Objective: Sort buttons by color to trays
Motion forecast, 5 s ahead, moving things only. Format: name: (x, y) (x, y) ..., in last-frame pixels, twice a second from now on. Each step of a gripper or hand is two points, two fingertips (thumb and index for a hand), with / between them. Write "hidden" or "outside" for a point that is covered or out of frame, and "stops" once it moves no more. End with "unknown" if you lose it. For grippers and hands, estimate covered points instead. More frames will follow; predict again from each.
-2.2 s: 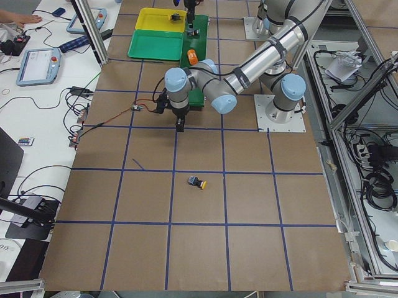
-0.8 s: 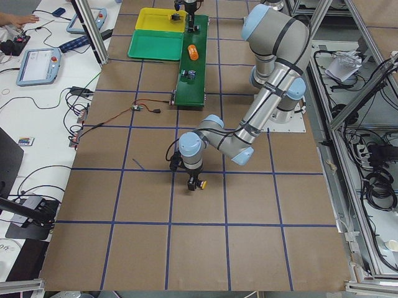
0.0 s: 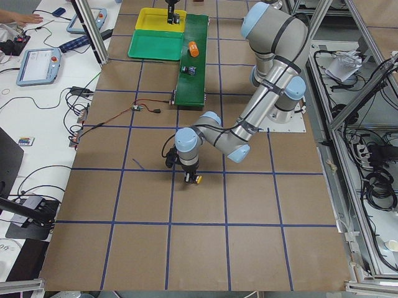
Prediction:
yellow-capped push button: (193, 179) (179, 143) (182, 122) (187, 103) (191, 85) (192, 81) (192, 79) (192, 77) (192, 75) (192, 73) (192, 70)
green-capped push button: (173, 20) (169, 35) stops
green-capped push button: (188, 70) (189, 68) hidden hidden hidden (190, 60) (190, 59) (190, 57) (191, 55) (191, 53) (191, 52)
orange cylinder: (193, 49) (193, 47) hidden hidden hidden (194, 39) (194, 38) (195, 37) (195, 35) (195, 33) (195, 32)
person's hand: (37, 21)/(42, 18) (37, 21)/(42, 18) (37, 20)/(41, 18) (36, 19)/(41, 19) (36, 18)/(40, 19) (37, 18)/(42, 19) (40, 18)/(46, 18) (42, 19)/(49, 17) stops
robot's left gripper: (190, 179)/(192, 172) (176, 143)/(179, 136) (181, 109)/(183, 103) (189, 88)/(188, 83) (192, 86)/(190, 79) (187, 77)/(184, 65) (185, 58)/(183, 44) (189, 56)/(188, 43) (183, 57)/(183, 44) stops
robot's right gripper: (170, 24)/(171, 20) (170, 27)/(171, 20) (180, 25)/(181, 16) (184, 22)/(185, 14) stops

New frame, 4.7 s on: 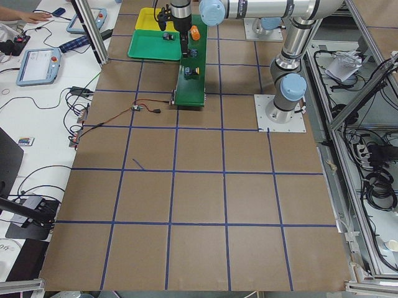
yellow-capped push button: (192, 72) (192, 70) (193, 67) (193, 66) (193, 64) (193, 62) (193, 60) (193, 58) (193, 56) (194, 55) (194, 53)
green-capped push button: (191, 53) (191, 51) (192, 49) (192, 48) (192, 46) (192, 44) (192, 43) (192, 41) (192, 39) stops
orange cylinder: (195, 33) (195, 31) (195, 29) (195, 28) (196, 27) (196, 26) (196, 24) (196, 23) (196, 21) stops
person's hand: (42, 19)/(49, 17) (43, 18)/(50, 16) (44, 17)/(51, 16) (44, 17)/(52, 16) (44, 17)/(52, 16) (44, 17)/(52, 16) (42, 17)/(49, 17) (40, 17)/(46, 18) (38, 17)/(43, 19) stops

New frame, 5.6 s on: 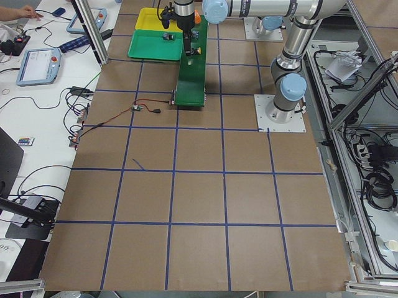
yellow-capped push button: (194, 51) (194, 49) (195, 47) (195, 46) (195, 44) (195, 42) (195, 40) (195, 39) (195, 37) (195, 35) (196, 33)
green-capped push button: (193, 35) (193, 33) (193, 31) (187, 32) (177, 36) (166, 40) (161, 42) stops
robot's right gripper: (190, 22)/(191, 14) (192, 26)/(194, 17) (194, 30)/(196, 22) (196, 34)/(198, 27) (190, 30)/(190, 27) (169, 32)/(170, 29) (171, 32)/(172, 24) (177, 29)/(179, 20) (178, 28)/(180, 20) (178, 28)/(180, 19) (184, 30)/(185, 22)

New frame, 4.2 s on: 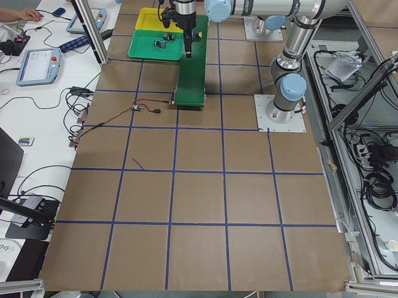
robot's right gripper: (178, 28)/(180, 19) (179, 28)/(181, 20) (190, 33)/(192, 25) (194, 35)/(195, 28) (187, 28)/(187, 25) (169, 17)/(170, 14) (168, 16)/(170, 9) (171, 11)/(173, 4) (174, 8)/(176, 1) stops

